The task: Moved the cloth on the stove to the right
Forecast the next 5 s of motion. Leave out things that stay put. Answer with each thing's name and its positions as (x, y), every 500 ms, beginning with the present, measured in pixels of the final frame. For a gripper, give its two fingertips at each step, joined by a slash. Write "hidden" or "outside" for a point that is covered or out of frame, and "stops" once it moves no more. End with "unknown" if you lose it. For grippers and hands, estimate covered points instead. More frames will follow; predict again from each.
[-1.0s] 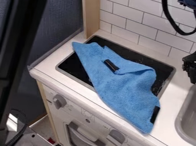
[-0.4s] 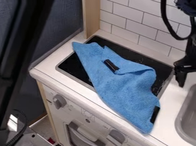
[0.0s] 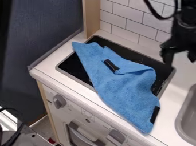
blue cloth: (121, 84) (121, 84) (121, 84) (121, 84) (121, 84) (121, 84) (121, 84) (123, 83) (127, 81) (147, 83) (158, 83)
black robot gripper: (169, 67)/(192, 62) (143, 59)/(163, 53) (118, 57)/(134, 46) (111, 66)/(126, 54) (110, 70)/(123, 60) (113, 70)/(120, 65) (114, 70)/(118, 67) (115, 66)/(119, 64) (119, 59)/(123, 57) (148, 57)/(152, 55) (164, 54)/(168, 53)

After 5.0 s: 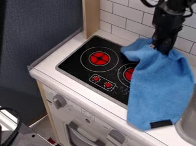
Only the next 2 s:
blue cloth: (158, 83) (164, 76) (161, 60) (153, 70) (145, 80)
black robot gripper: (164, 54)/(168, 53) (168, 43)/(172, 41) (161, 27)/(165, 25) (149, 52)/(153, 51) (137, 78)/(141, 76)

